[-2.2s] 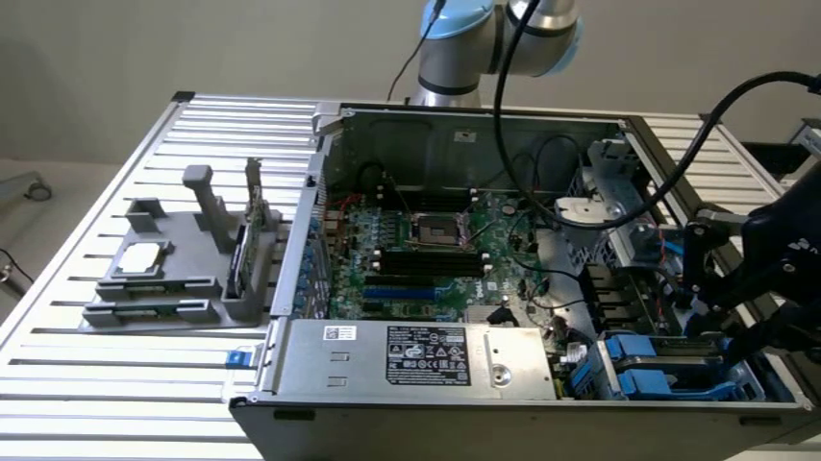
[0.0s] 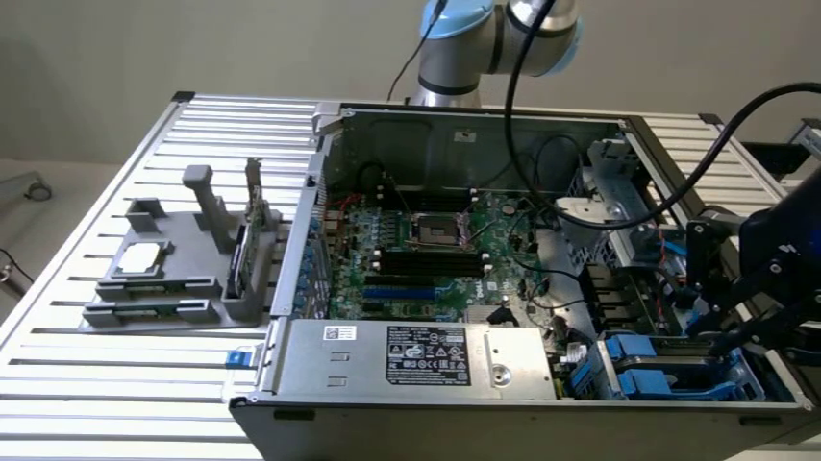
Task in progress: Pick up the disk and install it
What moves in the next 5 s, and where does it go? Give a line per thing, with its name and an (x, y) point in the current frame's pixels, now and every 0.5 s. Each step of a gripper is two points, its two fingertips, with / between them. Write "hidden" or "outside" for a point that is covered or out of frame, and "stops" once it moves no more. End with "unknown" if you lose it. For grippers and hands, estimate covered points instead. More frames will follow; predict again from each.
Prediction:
gripper: (717, 350)/(697, 334) (720, 349)/(696, 329) (722, 349)/(694, 324) (721, 345)/(694, 321) (721, 342)/(694, 318) (722, 339)/(696, 315) (725, 338)/(700, 313) (722, 335)/(697, 311) (720, 330)/(696, 307) (725, 326)/(701, 303) (731, 330)/(706, 306)

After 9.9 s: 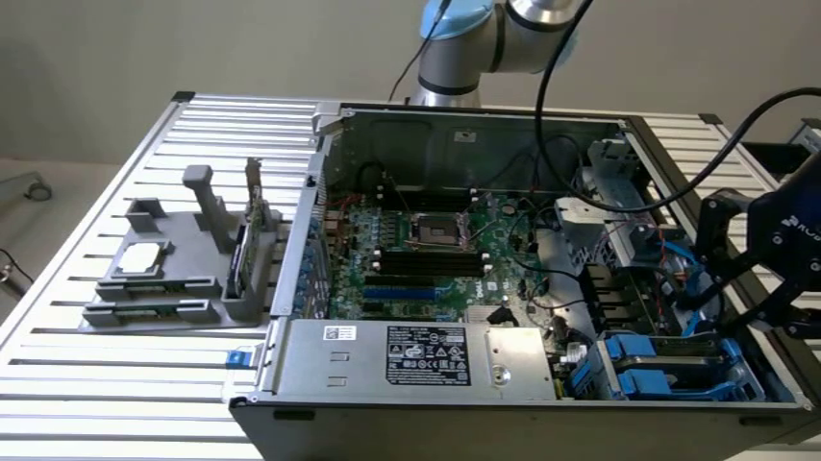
gripper: (726, 332)/(700, 309) (726, 332)/(700, 309) (724, 333)/(699, 311) (727, 334)/(701, 311) (730, 333)/(704, 310) (730, 334)/(704, 311) (724, 330)/(709, 317) (723, 328)/(713, 319) (722, 327)/(717, 322) (724, 329)/(716, 322) (731, 335)/(709, 317)

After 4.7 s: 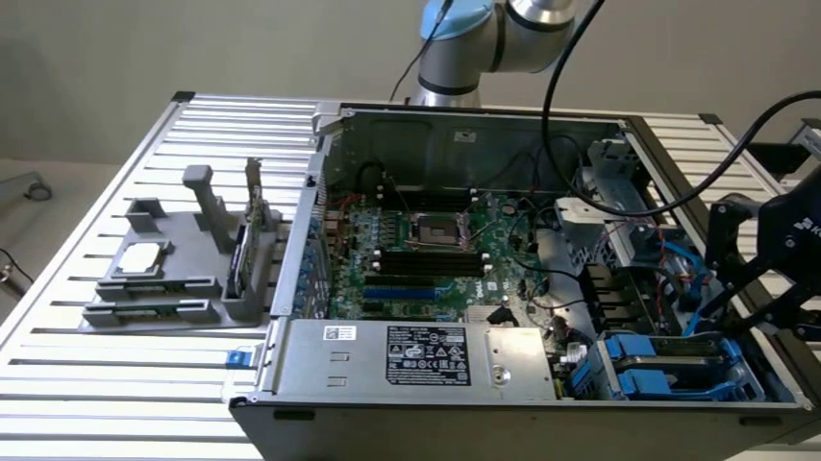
gripper: (727, 332)/(713, 319) (731, 336)/(709, 318) (729, 338)/(707, 320) (727, 340)/(706, 321) (727, 341)/(706, 322) (726, 340)/(705, 321) (724, 337)/(703, 319) (722, 336)/(700, 318) stops

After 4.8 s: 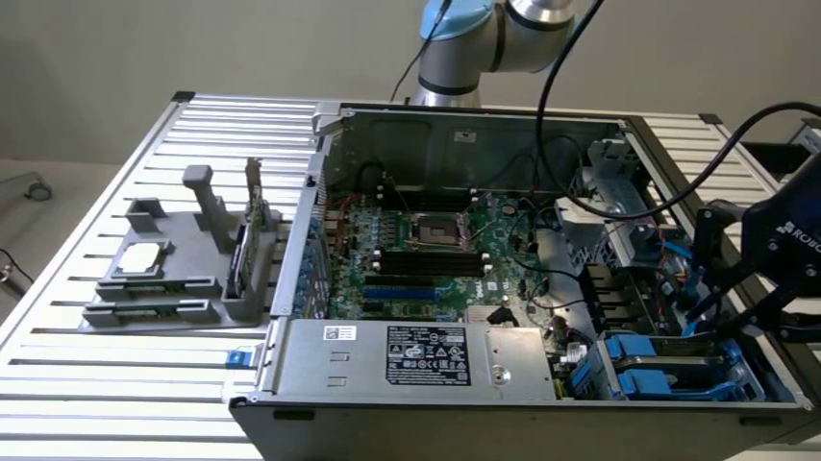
gripper: (717, 338)/(696, 320) (717, 335)/(695, 316) (716, 335)/(694, 316) (716, 335)/(695, 317) (709, 329)/(702, 323) (707, 329)/(701, 323) (704, 328)/(697, 322) (700, 325)/(693, 319) stops

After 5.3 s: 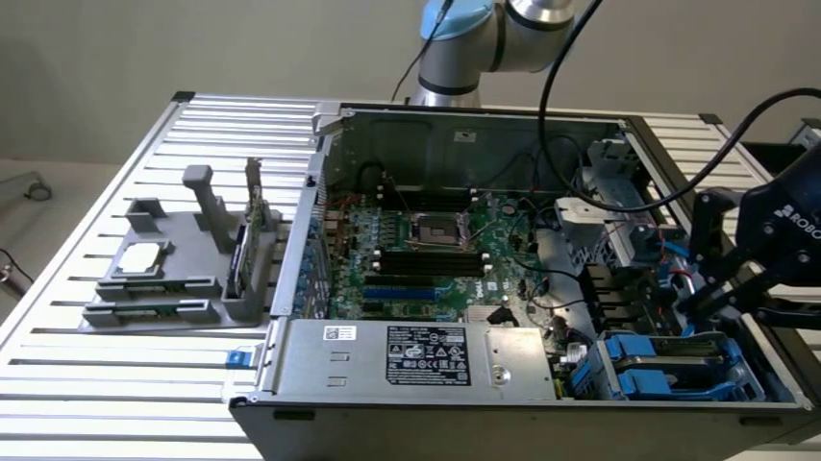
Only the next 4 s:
gripper: (695, 320)/(689, 314) (693, 320)/(687, 314) (695, 325)/(689, 319) (698, 331)/(692, 325) (702, 338)/(695, 332) (705, 344)/(699, 338) (707, 348)/(701, 342) (705, 348)/(698, 342) (701, 346)/(695, 339)

